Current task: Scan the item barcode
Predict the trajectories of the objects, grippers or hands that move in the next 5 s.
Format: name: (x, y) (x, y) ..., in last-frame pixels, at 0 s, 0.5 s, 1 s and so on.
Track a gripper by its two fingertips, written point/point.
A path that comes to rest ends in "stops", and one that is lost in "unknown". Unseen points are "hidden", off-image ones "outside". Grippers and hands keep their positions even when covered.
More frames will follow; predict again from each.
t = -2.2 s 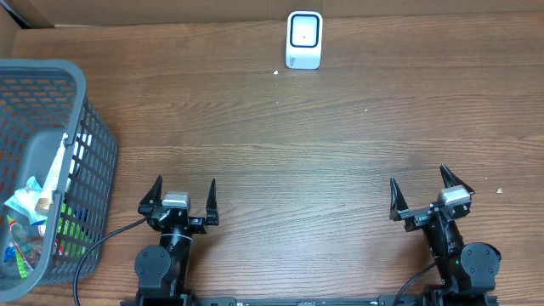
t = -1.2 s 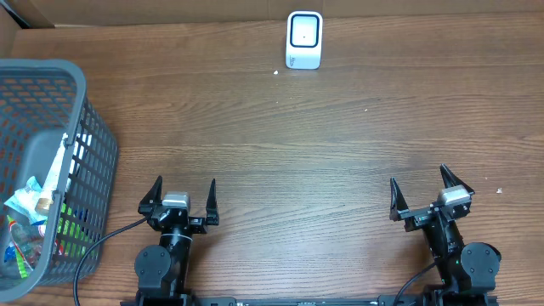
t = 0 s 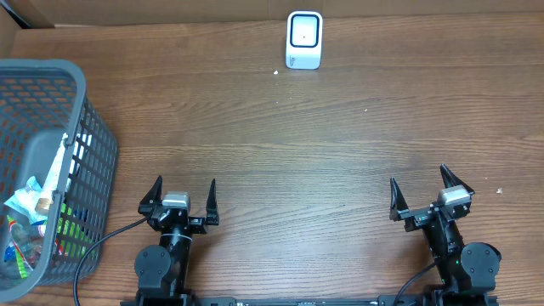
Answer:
robot's left gripper: (163, 177)/(210, 181) (163, 177)/(210, 181) (163, 177)/(210, 181) (163, 176)/(210, 181) (167, 170)/(216, 180) (150, 122)/(205, 135) (155, 78)/(210, 90) (79, 128)/(126, 94) outside (20, 239)/(30, 191) (58, 243)/(63, 204)
robot's right gripper: (392, 179)/(439, 166) (392, 179)/(439, 166) (392, 179)/(439, 166) (393, 178)/(439, 166) (395, 180)/(443, 165) (413, 175)/(470, 156) (398, 150)/(445, 130) (381, 131)/(418, 124) (371, 123)/(406, 124) (368, 125)/(401, 128) (368, 124)/(402, 127)

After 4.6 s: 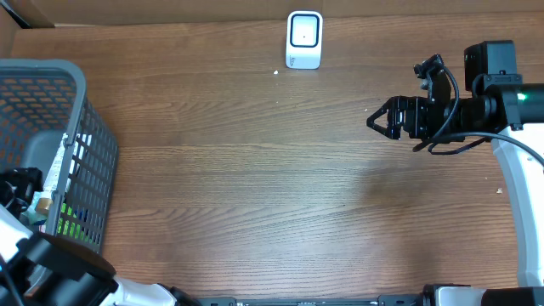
green Haribo candy bag: (44, 240) (44, 240) (44, 240) (24, 203) (11, 179) (27, 176) (47, 175) (59, 173) (66, 172) stops
blue Oreo pack: (44, 233) hidden hidden (8, 167) (8, 164) (36, 153) (70, 142) (76, 139) stops
robot's left gripper: (24, 239)/(34, 192) (70, 248)/(75, 213) (71, 232)/(71, 230) (24, 186)/(25, 184) outside (1, 171)/(7, 159) (2, 166)/(2, 166) outside/(12, 144) (37, 183)/(57, 149) (59, 183)/(76, 155) (75, 178)/(75, 178)

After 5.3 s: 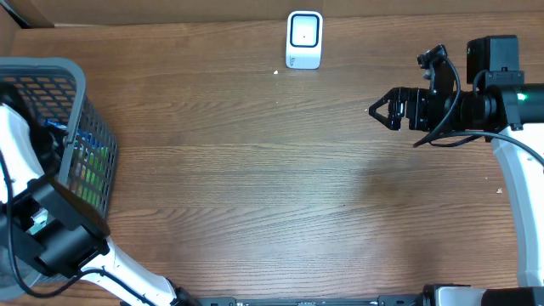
green Haribo candy bag: (68, 168) (51, 149) (59, 163) (65, 174) (65, 174) (65, 173) (64, 166) (63, 161) stops
robot's left gripper: (66, 167)/(67, 167) (2, 122)/(2, 121) (40, 60)/(40, 60) (29, 97)/(73, 59) outside (32, 177)/(62, 145) (72, 165)/(73, 164) (51, 143)/(51, 143) outside outside/(26, 138) (43, 187)/(65, 155)

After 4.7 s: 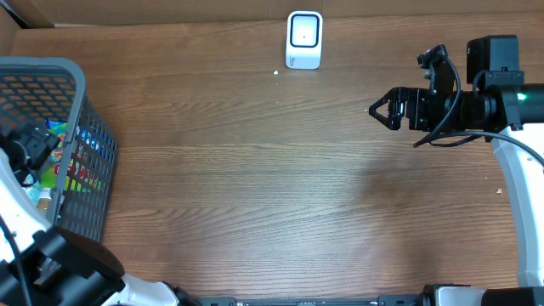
green Haribo candy bag: (61, 160) (63, 160) (61, 156) (36, 105) (191, 127) (254, 151) (264, 159) (275, 160) (264, 160) stops
robot's left gripper: (20, 185)/(47, 145) (63, 173)/(69, 163) (60, 160)/(60, 159) (33, 98)/(34, 97) (220, 95)/(220, 95) (254, 146)/(263, 145) (253, 144)/(265, 143) (276, 143)/(276, 143) (194, 87)/(205, 84) (24, 137)/(57, 102) (20, 169)/(48, 140)

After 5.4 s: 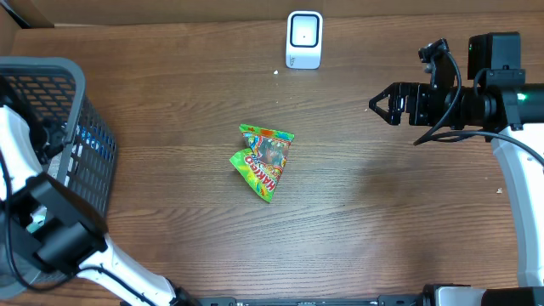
white tube with gold cap: (58, 173) (56, 177) hidden hidden (29, 108) (80, 72) (156, 107) (210, 130) (230, 135) stops
robot's left gripper: (38, 167)/(68, 148) (59, 176)/(79, 166) (74, 182)/(75, 181) (38, 147)/(38, 146) (15, 96)/(16, 96) (80, 58)/(80, 58) (170, 101)/(170, 101) (216, 127)/(220, 127) (200, 126)/(237, 123) (116, 57)/(169, 48) outside/(37, 88)

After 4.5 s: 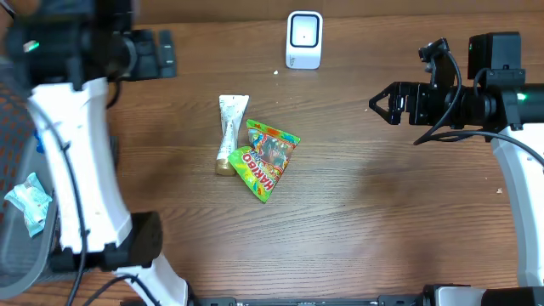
blue Oreo pack: (69, 143) (69, 143) (69, 143) (71, 144) hidden (68, 144) (67, 95) (168, 97) (253, 135) (322, 166) (322, 166)
light teal packet: (29, 202) (29, 202) (29, 202) (29, 202) (35, 205) (38, 208) (39, 208) hidden hidden (39, 208) (39, 208)
robot's left gripper: (116, 57)/(169, 48) outside/(37, 88) (33, 159)/(56, 127) (61, 163)/(75, 131) (82, 156)/(86, 149) (91, 165)/(91, 165) (39, 72)/(40, 72) (256, 97)/(257, 97) (316, 149)/(327, 151) (266, 87)/(289, 85) (70, 84)/(98, 68)

